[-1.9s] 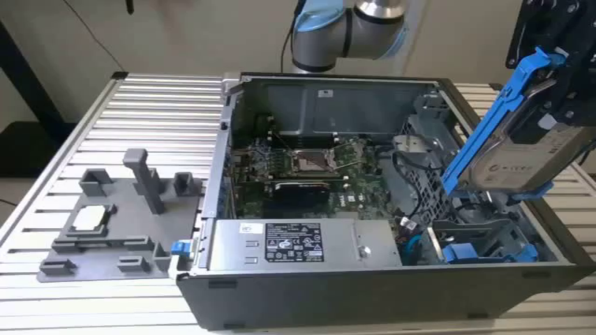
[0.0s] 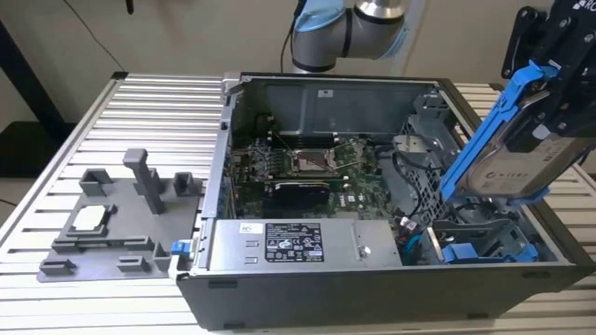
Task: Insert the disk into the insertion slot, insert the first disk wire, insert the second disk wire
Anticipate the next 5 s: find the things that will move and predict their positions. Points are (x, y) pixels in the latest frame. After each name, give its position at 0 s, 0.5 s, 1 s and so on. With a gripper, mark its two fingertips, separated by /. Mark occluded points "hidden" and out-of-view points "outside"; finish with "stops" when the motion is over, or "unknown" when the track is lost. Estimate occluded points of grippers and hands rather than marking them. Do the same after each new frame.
hard disk in blue caddy: (529, 140) (528, 145) (526, 149) (525, 153) (524, 157) (523, 160) (522, 165) (521, 170) (518, 176) (515, 180) (512, 184)
gripper: (503, 133)/(517, 150) (502, 138)/(516, 154) (501, 143)/(514, 159) (500, 146)/(513, 162) (500, 149)/(513, 166) (500, 153)/(513, 170) (500, 158)/(513, 175) (499, 163)/(511, 179) (497, 168)/(509, 185) (495, 173)/(507, 190) (493, 177)/(505, 194)

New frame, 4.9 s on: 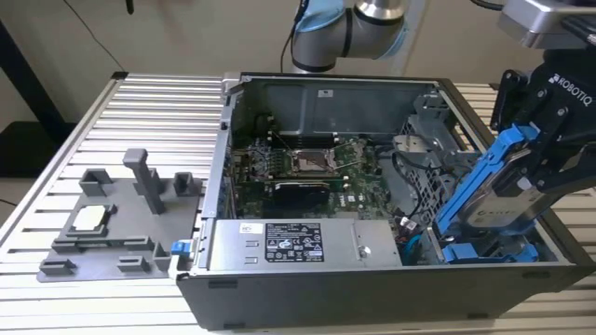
hard disk in blue caddy: (512, 183) (510, 187) (508, 191) (505, 195) (503, 199) (500, 202) (498, 206) (495, 210) stops
gripper: (493, 177)/(505, 193) (492, 181)/(503, 198) (490, 185)/(501, 202) (487, 189)/(499, 206) (484, 194)/(495, 210) (481, 198)/(492, 215) (479, 201)/(489, 218) (477, 204)/(487, 221) (476, 205)/(486, 221) (474, 200)/(489, 225) (474, 198)/(491, 225)

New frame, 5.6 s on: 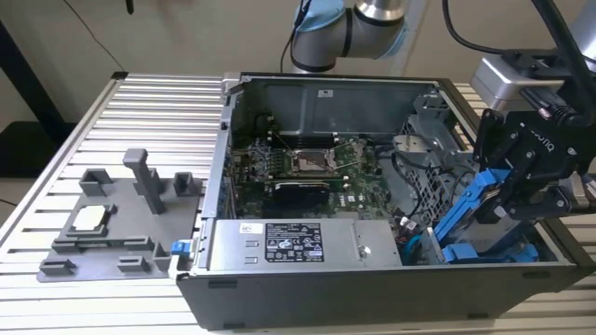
hard disk in blue caddy: (493, 215) (490, 219) (487, 223) (485, 227) (482, 231) (478, 239) (472, 248) stops
gripper: (477, 203)/(486, 219) (474, 201)/(483, 217) (470, 198)/(480, 213) (468, 194)/(480, 214) (468, 193)/(481, 214) (472, 187)/(485, 208) (474, 185)/(487, 206) (476, 184)/(490, 205) (483, 184)/(497, 204) (493, 183)/(508, 204) (500, 184)/(516, 204)

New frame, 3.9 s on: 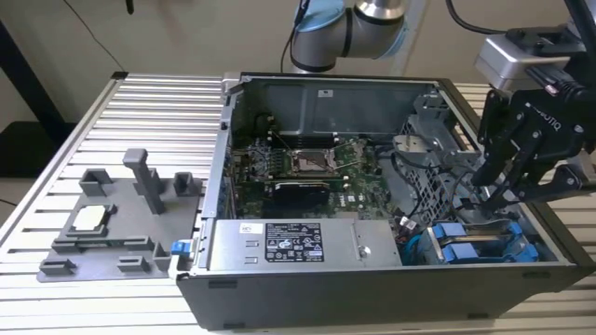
gripper: (481, 184)/(495, 204) (491, 183)/(506, 204) (499, 183)/(515, 204) (503, 184)/(520, 204) (505, 185)/(522, 205) (507, 186)/(525, 205) (511, 186)/(529, 206) (514, 186)/(532, 206) (515, 187)/(533, 207) (513, 187)/(531, 206) (510, 184)/(528, 203)

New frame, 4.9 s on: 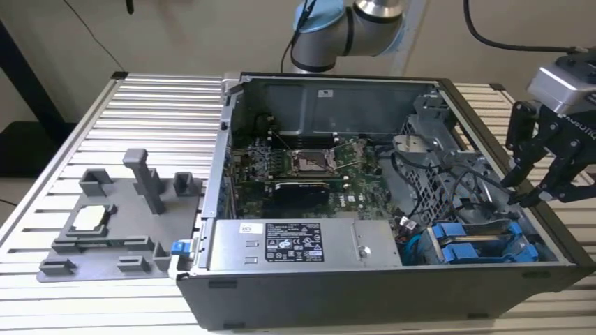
gripper: (510, 184)/(528, 203) (511, 184)/(529, 203) (511, 185)/(529, 203) (512, 187)/(527, 203) (516, 192)/(521, 198) (515, 193)/(521, 199) (514, 195)/(519, 201) (509, 197)/(514, 203) (506, 200)/(511, 206) (503, 203)/(508, 209) (499, 206)/(504, 212)

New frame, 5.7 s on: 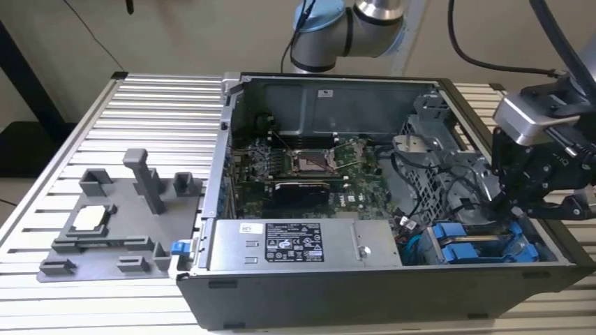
gripper: (498, 210)/(503, 216) (499, 213)/(504, 219) (498, 215)/(503, 221) (497, 215)/(502, 222) (497, 217)/(501, 223) (496, 218)/(500, 224) (495, 219)/(499, 225) (493, 221)/(497, 228) (492, 219)/(498, 228) (497, 213)/(504, 224) (503, 205)/(511, 216)

